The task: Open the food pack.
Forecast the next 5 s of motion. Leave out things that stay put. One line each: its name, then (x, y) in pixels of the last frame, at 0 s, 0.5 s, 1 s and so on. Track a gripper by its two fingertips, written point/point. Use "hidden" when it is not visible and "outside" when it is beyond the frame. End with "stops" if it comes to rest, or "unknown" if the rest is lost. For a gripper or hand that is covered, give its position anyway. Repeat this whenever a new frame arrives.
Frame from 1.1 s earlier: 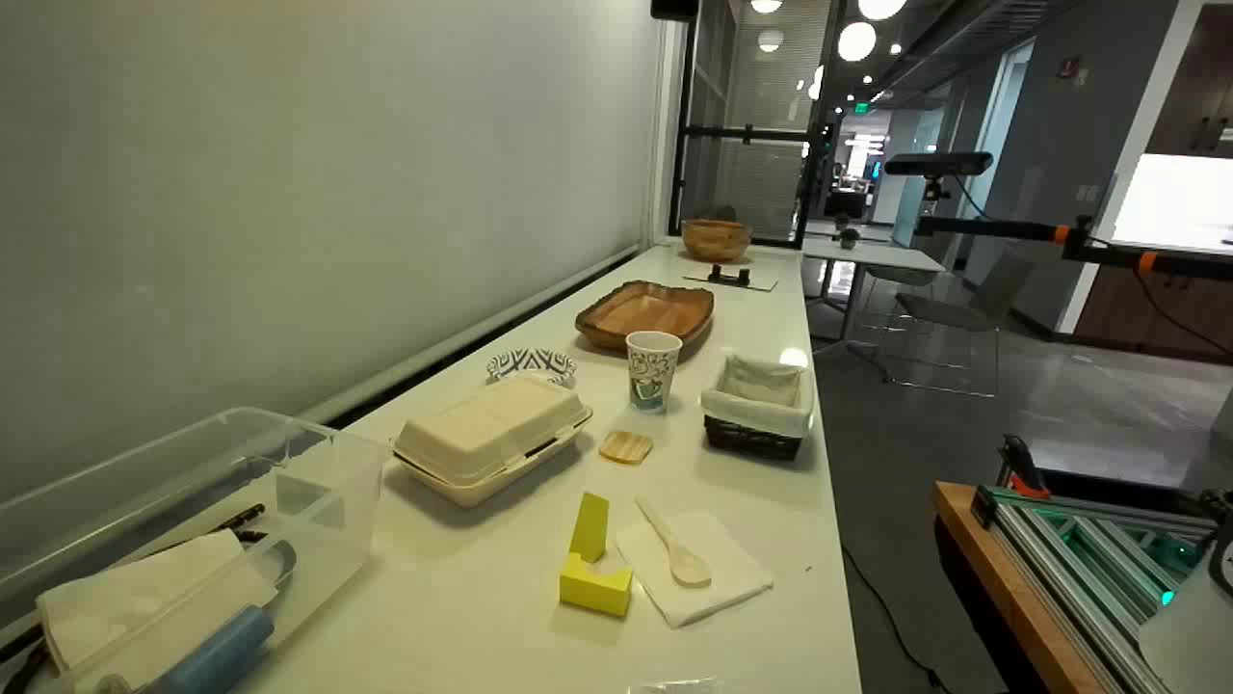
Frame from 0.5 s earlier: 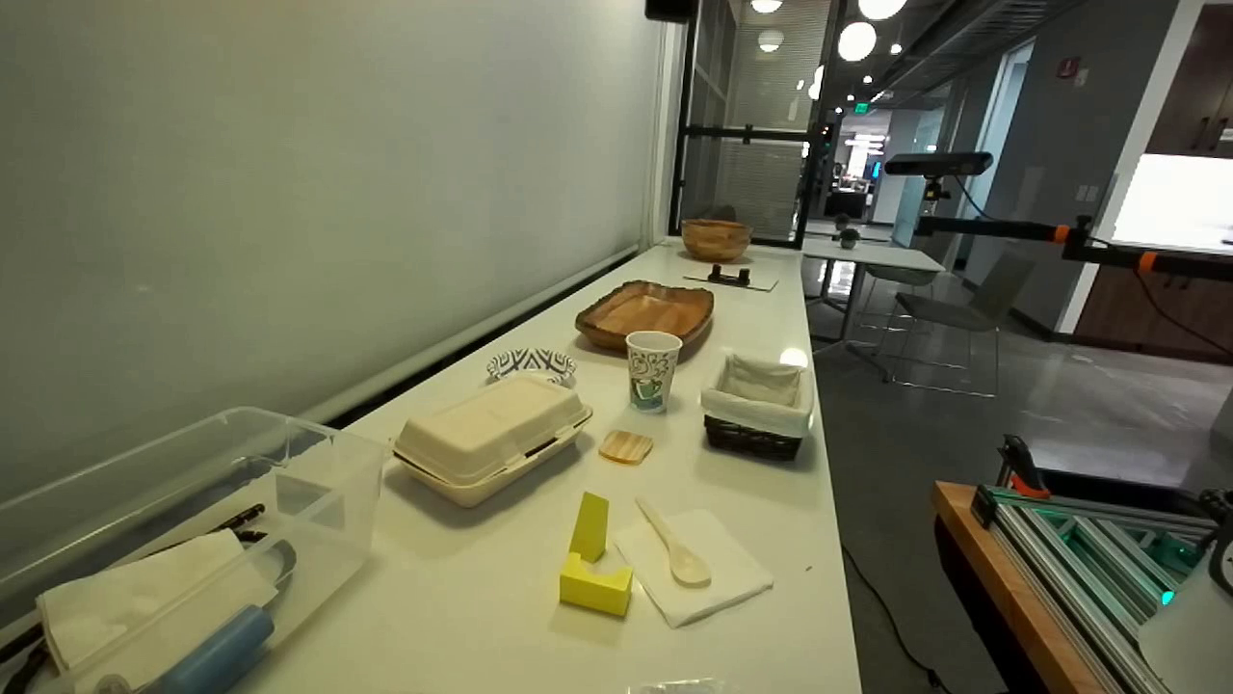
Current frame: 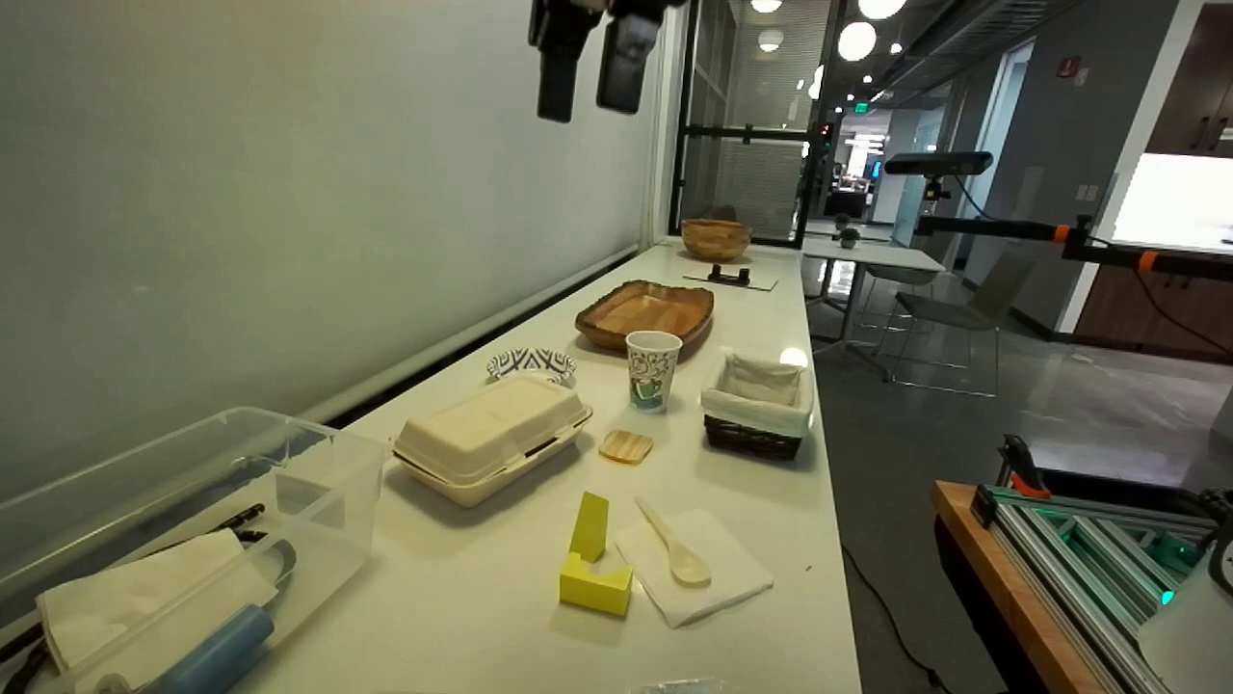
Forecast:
beige clamshell food pack: (491, 440) (491, 440) (491, 440) (491, 440) (491, 440) (491, 440) (490, 439) (484, 438) (478, 438) (467, 437) (451, 432)
gripper: (555, 122)/(616, 116) (531, 229)/(596, 261) (545, 251)/(609, 284) (537, 286)/(590, 327) (524, 340)/(568, 388) (517, 365)/(557, 416) (516, 379)/(554, 430) (506, 391)/(544, 443) (499, 395)/(534, 444) (497, 406)/(512, 427) (483, 395)/(485, 398)

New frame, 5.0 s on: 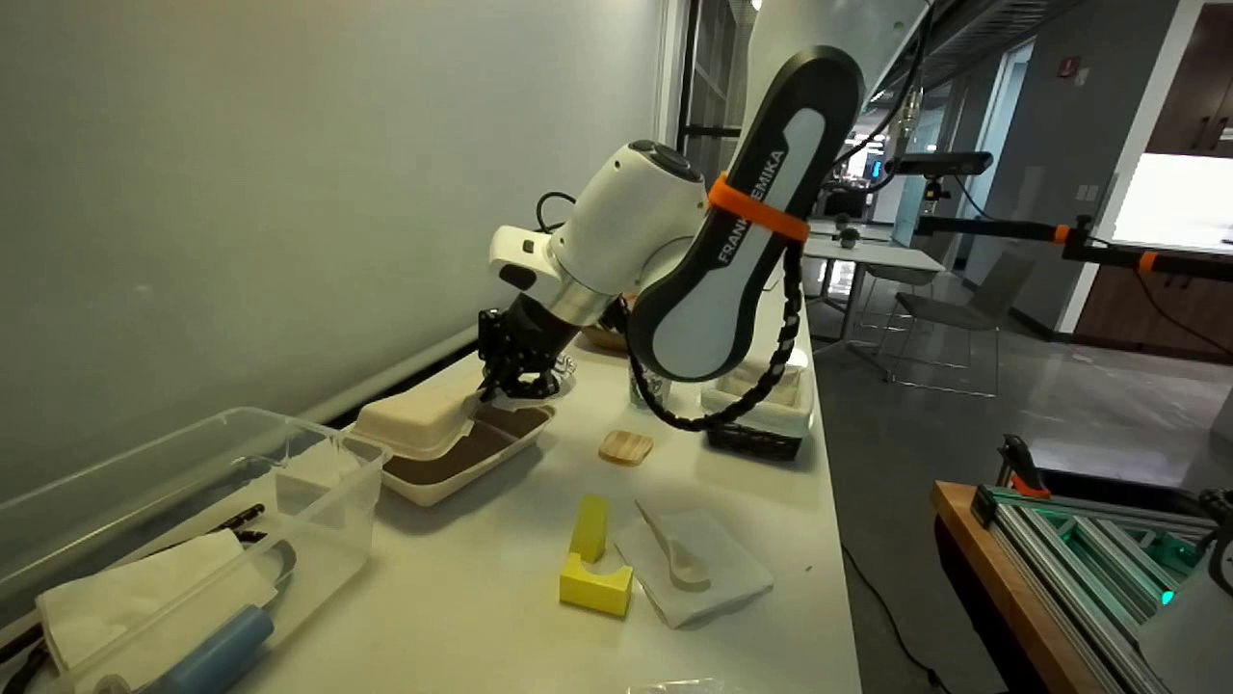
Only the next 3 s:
beige clamshell food pack: (451, 432) (494, 423) (538, 413) (577, 405) (569, 407) (561, 409) (555, 411)
gripper: (483, 395)/(485, 398) (499, 371)/(501, 373) (537, 346)/(540, 347) (605, 306)/(607, 306) (595, 336)/(599, 335) (573, 306)/(586, 308) (533, 242)/(547, 252)

